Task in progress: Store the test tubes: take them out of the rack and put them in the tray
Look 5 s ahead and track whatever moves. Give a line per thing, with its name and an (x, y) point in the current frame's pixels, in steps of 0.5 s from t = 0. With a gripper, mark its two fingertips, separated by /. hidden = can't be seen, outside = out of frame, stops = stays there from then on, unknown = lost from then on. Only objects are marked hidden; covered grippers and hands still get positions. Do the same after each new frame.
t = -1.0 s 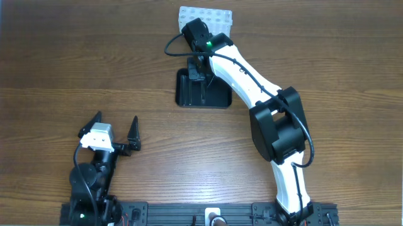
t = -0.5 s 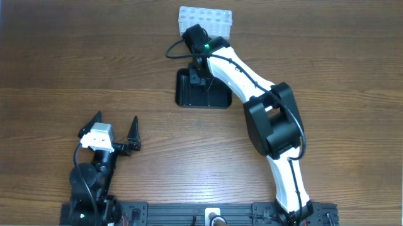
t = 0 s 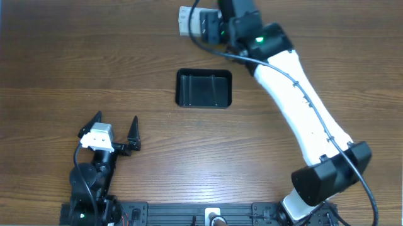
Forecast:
clear test tube: hidden hidden hidden hidden hidden hidden (206, 70) (206, 77) (205, 89) (205, 94) (200, 93)
right gripper: (219, 45)/(234, 48) (222, 39)/(234, 41) (225, 33)/(235, 33) (227, 26)/(235, 26) (229, 25)/(233, 25) (228, 21)/(232, 21) (211, 55)/(216, 55) (204, 74)/(209, 74) (204, 85)/(209, 85) (202, 91)/(209, 91) (239, 35)/(269, 32)

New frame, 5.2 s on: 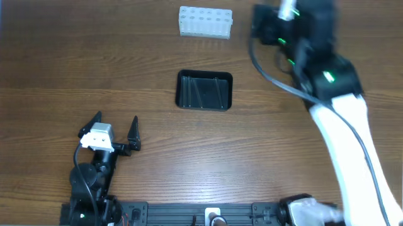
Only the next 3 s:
right gripper: (258, 8)/(298, 3) (288, 70)/(333, 69) (282, 108)/(321, 112) (280, 112)/(318, 115) stops

